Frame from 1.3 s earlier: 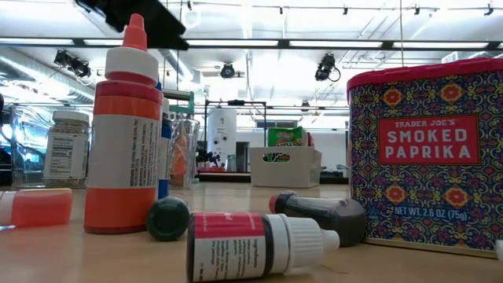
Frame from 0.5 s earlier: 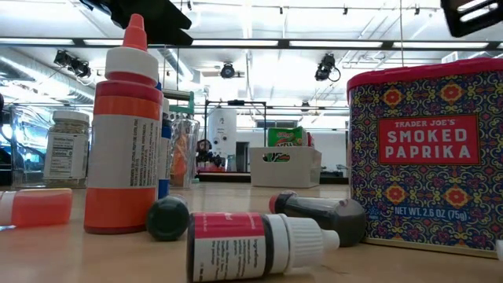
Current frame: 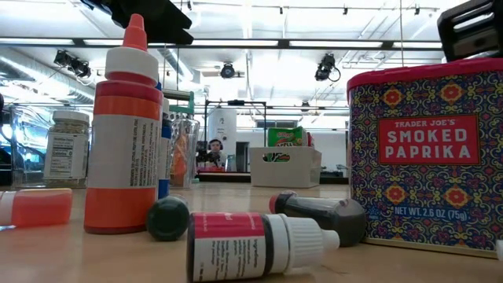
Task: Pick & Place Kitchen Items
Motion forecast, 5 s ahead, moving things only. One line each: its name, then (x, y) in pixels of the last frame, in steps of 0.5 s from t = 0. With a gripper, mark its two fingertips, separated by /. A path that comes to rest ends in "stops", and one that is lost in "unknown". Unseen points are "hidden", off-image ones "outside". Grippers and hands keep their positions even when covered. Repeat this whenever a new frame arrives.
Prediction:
orange spice tin: hidden hidden hidden (190, 37) hidden hidden (160, 156) stops
robot's left gripper: (192, 41)/(190, 26) (193, 39)/(191, 25) (184, 10)/(187, 2) (179, 0)/outside (171, 12)/(176, 11) (148, 15)/(161, 19) (150, 15)/(162, 19) (154, 18)/(165, 21) (177, 4)/outside outside outside
robot's right gripper: outside outside outside (166, 12)/(178, 29) (127, 70)/(144, 81) (139, 103)/(156, 110) (147, 112)/(165, 117) (149, 63)/(166, 78) outside/(249, 18) outside outside/(350, 14)

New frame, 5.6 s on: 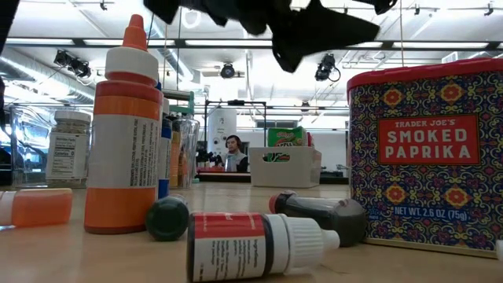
smoked paprika tin: (431, 156) (431, 156) (435, 157) (436, 158) (434, 158) (434, 158) (434, 158) (431, 156) (336, 115) (219, 64) (161, 76)
blue food coloring bottle: (153, 152) (153, 152) (153, 152) (153, 152) (153, 152) (153, 152) (187, 158) (232, 181) (240, 187) stops
robot's left gripper: (375, 32)/outside (375, 63)/(372, 4) (399, 83)/(416, 29) (382, 108)/(396, 72) (383, 107)/(395, 74) (390, 96)/(403, 62) (396, 142)/(416, 127) (402, 134)/(417, 120) (351, 51)/(365, 27) (212, 13)/(220, 0) (150, 76)/(162, 73)
robot's right gripper: outside outside/(336, 0) (347, 6)/(341, 20) (348, 8)/(343, 24) stops

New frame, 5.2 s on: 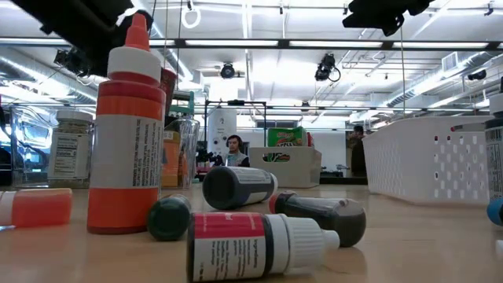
smoked paprika tin: (153, 90) (149, 101) (147, 116) hidden hidden hidden (108, 149) (106, 153) stops
glass herb jar with white lid: (71, 149) (71, 149) (71, 149) (72, 149) (72, 149) (72, 149) (64, 149) (50, 148) stops
robot's left gripper: (144, 85)/(159, 81) (142, 93)/(158, 89) (147, 119)/(165, 118) (149, 124)/(168, 123) (144, 119)/(161, 119) (136, 131)/(153, 134) (124, 144)/(143, 148) (120, 134)/(136, 137) (123, 115)/(138, 116) (119, 128)/(132, 131) (154, 70)/(164, 70)
robot's right gripper: (349, 9)/(343, 24) (349, 9)/(343, 24) (349, 8)/(343, 23) (349, 8)/(343, 23) (349, 8)/(343, 23) (349, 8)/(343, 23) (349, 7)/(343, 23) outside/(340, 14) outside/(339, 16) (324, 9)/(322, 29) (286, 43)/(285, 56)

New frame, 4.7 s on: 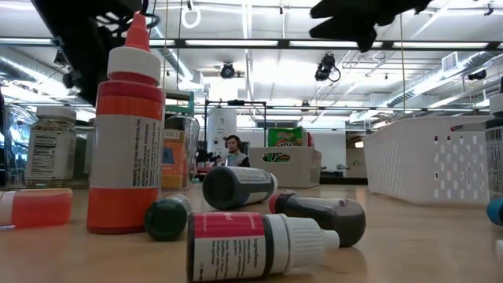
blue food coloring bottle: (238, 187) (238, 187) (238, 186) (238, 184) (233, 181) (252, 147) (323, 107) (399, 113) (434, 141) hidden hidden
robot's left gripper: (125, 123)/(136, 126) (166, 43)/(175, 42) (171, 25)/(182, 27) (171, 29)/(182, 32) (171, 31)/(182, 33) (173, 33)/(183, 35) (173, 38)/(183, 39) (172, 42)/(182, 43) stops
robot's right gripper: (309, 18)/(309, 36) (269, 57)/(267, 66) (263, 140)/(247, 146) (276, 197)/(254, 191) (275, 196)/(257, 194) (268, 163)/(256, 162) (356, 98)/(344, 93) (427, 107)/(411, 103) (446, 123)/(427, 123) (443, 135)/(421, 134) (438, 132)/(411, 127)

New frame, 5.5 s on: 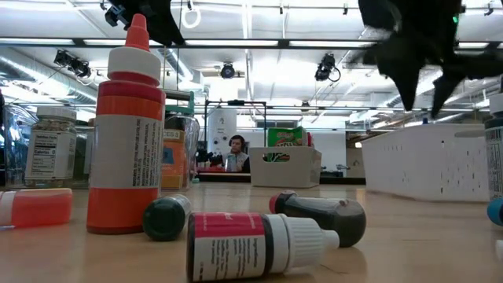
black food coloring bottle: (499, 151) (499, 151) (499, 151) (498, 151) (496, 148) (451, 109) (393, 70) (413, 125) (419, 153) (402, 156) (390, 157)
robot's right gripper: (434, 115)/(410, 109) (414, 65)/(400, 68) outside/(459, 44) outside/(469, 101) outside/(473, 132) (457, 84)/(431, 97) (376, 41)/(370, 47) (408, 120)/(406, 121) (409, 142)/(408, 141) (403, 142)/(404, 140) (383, 136)/(386, 135)

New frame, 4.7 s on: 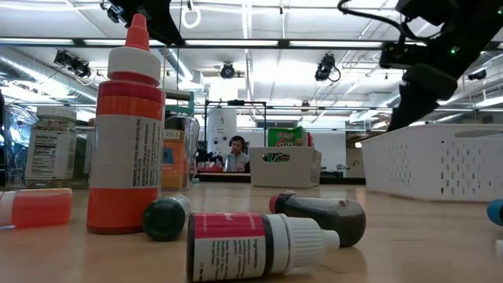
robot's left gripper: (172, 43)/(182, 44) (172, 43)/(182, 44) (172, 43)/(182, 44) (173, 44)/(182, 45) (175, 53)/(182, 50) (175, 53)/(182, 50) (175, 53)/(182, 50) (175, 53)/(182, 50) (175, 53)/(182, 50) (176, 52)/(182, 50) (178, 47)/(186, 46)
robot's right gripper: (388, 134)/(389, 133) (383, 137)/(387, 136) (388, 141)/(391, 139) (388, 140)/(392, 138) (378, 134)/(384, 131) (341, 103)/(346, 104) (309, 42)/(313, 50) (305, 35)/(303, 50) outside/(271, 13) outside outside/(117, 30)

